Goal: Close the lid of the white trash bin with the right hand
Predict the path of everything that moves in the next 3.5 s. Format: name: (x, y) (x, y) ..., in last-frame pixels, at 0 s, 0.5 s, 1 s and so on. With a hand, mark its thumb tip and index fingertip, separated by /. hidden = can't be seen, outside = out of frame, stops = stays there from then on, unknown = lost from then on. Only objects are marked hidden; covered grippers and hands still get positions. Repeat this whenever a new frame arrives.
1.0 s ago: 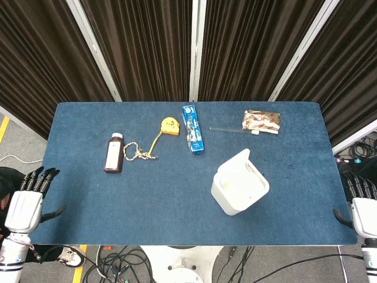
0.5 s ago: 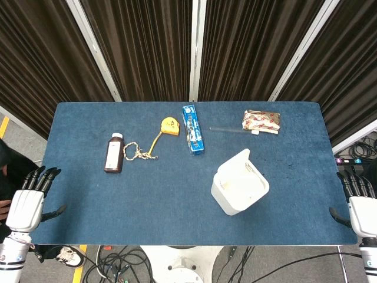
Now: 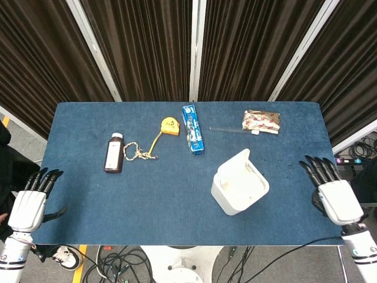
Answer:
white trash bin lid: (233, 162) (233, 162) (233, 162) (235, 166) (239, 176) (242, 182) stops
right robot hand: (313, 199)/(299, 162) (261, 179)/(236, 153) (244, 177)/(219, 154) (250, 186)/(223, 162) (262, 200)/(236, 176) (267, 207)/(242, 183) (278, 207)/(256, 181) (320, 206)/(306, 170)

